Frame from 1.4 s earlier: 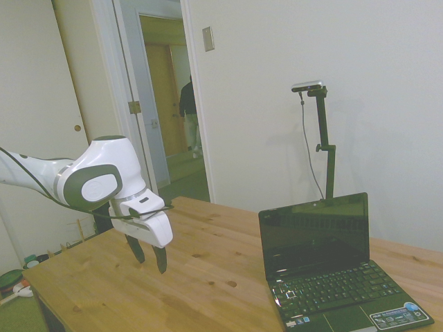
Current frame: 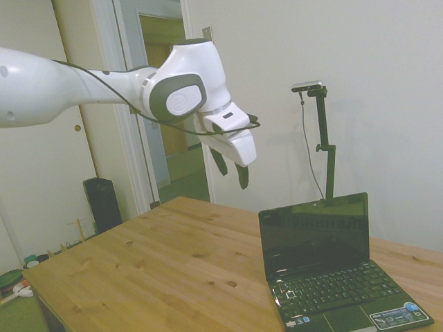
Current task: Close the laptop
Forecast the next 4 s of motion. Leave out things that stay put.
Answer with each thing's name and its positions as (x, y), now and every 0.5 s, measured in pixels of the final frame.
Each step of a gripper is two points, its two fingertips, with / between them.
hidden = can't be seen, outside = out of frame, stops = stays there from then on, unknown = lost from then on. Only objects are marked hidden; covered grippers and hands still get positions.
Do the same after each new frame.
black laptop: (334, 268) (334, 268) (334, 268) (335, 270) (337, 272) (338, 274) (343, 285) (348, 296) (349, 299)
gripper: (246, 185)/(228, 172) (285, 188)/(267, 174) (287, 189)/(271, 177) (285, 194)/(278, 187) (289, 200)/(289, 199) (287, 213)/(287, 213) (283, 239)/(283, 239) (299, 280)/(299, 280) (307, 291)/(307, 291)

